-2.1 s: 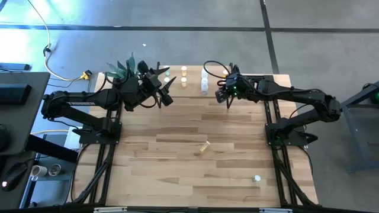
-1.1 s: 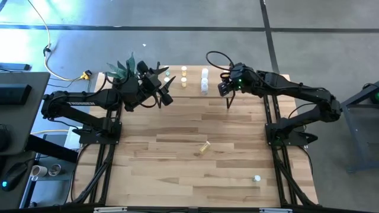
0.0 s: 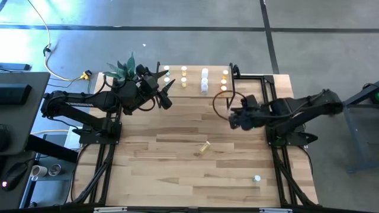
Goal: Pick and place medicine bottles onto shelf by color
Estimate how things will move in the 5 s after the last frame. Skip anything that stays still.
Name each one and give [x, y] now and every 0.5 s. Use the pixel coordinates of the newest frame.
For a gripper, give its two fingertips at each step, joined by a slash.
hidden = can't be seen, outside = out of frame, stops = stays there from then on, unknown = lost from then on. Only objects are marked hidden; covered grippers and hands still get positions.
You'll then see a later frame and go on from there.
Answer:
robot's left gripper: [169, 71]/[175, 79] [174, 88]/[179, 95] [176, 111]/[179, 118] [185, 128]/[188, 136] [195, 137]/[198, 145] [200, 141]/[203, 148] [202, 141]/[205, 147] [202, 141]/[205, 147] [202, 144]/[205, 149] stops
robot's right gripper: [232, 113]/[237, 111] [234, 131]/[240, 128] [236, 144]/[241, 140] [242, 160]/[247, 155] [242, 162]/[248, 158] [239, 156]/[244, 152] [238, 153]/[243, 149] [238, 152]/[243, 149] [236, 149]/[242, 146] stops

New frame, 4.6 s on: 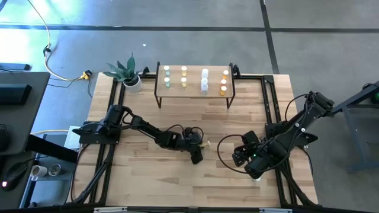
yellow medicine bottle with white cap: [204, 145] [203, 145] [205, 144] [210, 134] [203, 102] [186, 78] [179, 82] [177, 85] [175, 91] [175, 99] [178, 100]
robot's left gripper: [201, 145]/[203, 148] [201, 146]/[203, 149] [204, 145]/[205, 148] [209, 134]/[210, 137] [203, 101]/[204, 105] [186, 78]/[187, 82] [179, 82]/[181, 85] [177, 87]/[178, 90] [177, 93]/[177, 96] [178, 101]/[178, 104] [178, 103]/[178, 106]
robot's right gripper: [236, 149]/[242, 146] [236, 149]/[241, 146] [232, 144]/[237, 141] [230, 131]/[235, 128] [218, 101]/[222, 96] [207, 77]/[210, 70] [193, 77]/[196, 71] [191, 80]/[193, 74] [187, 85]/[188, 78] [180, 98]/[180, 90] [180, 101]/[180, 94]

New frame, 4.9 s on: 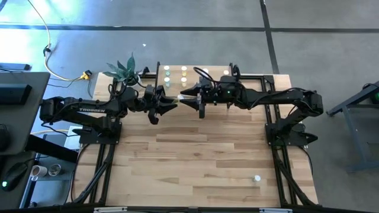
yellow medicine bottle with white cap: [178, 99] [178, 101] [178, 99] [178, 99] [178, 99] [180, 96] [183, 88] [186, 84] [184, 89] stops
robot's left gripper: [178, 102]/[178, 105] [178, 103]/[178, 106] [179, 102]/[178, 105] [179, 102]/[178, 105] [179, 102]/[178, 105] [179, 101]/[179, 105] [178, 98]/[179, 104] [170, 88]/[171, 93] [167, 87]/[169, 92] stops
robot's right gripper: [180, 101]/[180, 94] [179, 103]/[180, 96] [177, 101]/[178, 95] [178, 100]/[179, 95] [178, 99]/[179, 95] [179, 98]/[180, 94] [181, 89]/[182, 85] [186, 82]/[187, 77] [181, 94]/[182, 90] [180, 89]/[181, 85] [182, 90]/[184, 86]

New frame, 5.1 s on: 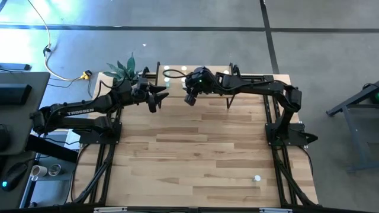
robot's left gripper: [166, 88]/[169, 94] [166, 88]/[169, 94] [166, 88]/[169, 94] [166, 88]/[169, 94] [166, 88]/[169, 94] [166, 88]/[169, 94] [166, 88]/[169, 94] [166, 88]/[169, 94] [166, 87]/[169, 93] [167, 89]/[169, 96] [169, 98]/[170, 107]
robot's right gripper: [184, 88]/[186, 84] [182, 91]/[184, 87] [182, 91]/[184, 87] [182, 90]/[184, 87] [182, 91]/[184, 86] [181, 91]/[184, 85] [180, 87]/[183, 81] [188, 91]/[191, 85] [209, 105]/[212, 100] [230, 128]/[234, 124] [240, 158]/[243, 154]

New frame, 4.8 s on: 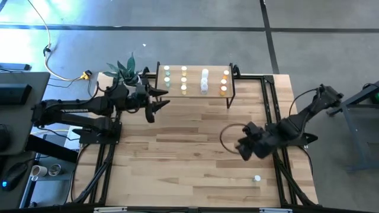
green medicine bottle with white cap: [256, 179] [256, 179] hidden hidden hidden hidden hidden [191, 153] [182, 130] [175, 118] [171, 124]
robot's left gripper: [169, 92]/[170, 100] [169, 112]/[169, 120] [166, 118]/[167, 126] [166, 117]/[167, 126] [166, 117]/[167, 126] [166, 119]/[167, 127] [165, 120]/[166, 131] [162, 126]/[162, 135] [163, 124]/[161, 132] [164, 121]/[162, 130] [167, 125]/[165, 133]
robot's right gripper: [235, 146]/[239, 142] [247, 171]/[251, 167] [253, 176]/[259, 172] [254, 178]/[259, 175] [254, 179]/[259, 176] [251, 180]/[254, 178] [224, 176]/[226, 175] [192, 154]/[194, 153] [182, 130]/[184, 128] [178, 119]/[179, 116] [172, 124]/[173, 121]

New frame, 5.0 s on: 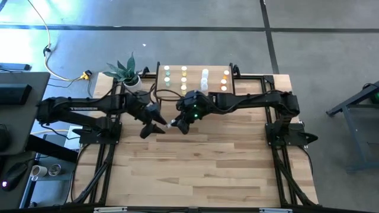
green medicine bottle with white cap: [171, 124] [169, 128] [169, 128] [169, 128] [171, 127] [174, 112] [169, 90] [161, 87] [160, 89] [161, 95] [167, 95]
robot's left gripper: [167, 125]/[165, 133] [170, 127]/[167, 134] [170, 130]/[168, 134] [170, 130]/[169, 133] [171, 128]/[170, 131] [174, 114]/[175, 118] [171, 91]/[173, 94] [162, 87]/[164, 90] [163, 89]/[164, 92] [165, 95]/[165, 99] [170, 95]/[171, 99]
robot's right gripper: [172, 124]/[173, 121] [171, 128]/[172, 125] [171, 129]/[172, 126] [171, 129]/[172, 127] [170, 124]/[173, 119] [175, 103]/[177, 98] [172, 83]/[174, 76] [171, 71]/[172, 64] [173, 85]/[174, 79] [173, 101]/[173, 95] [172, 103]/[172, 96]

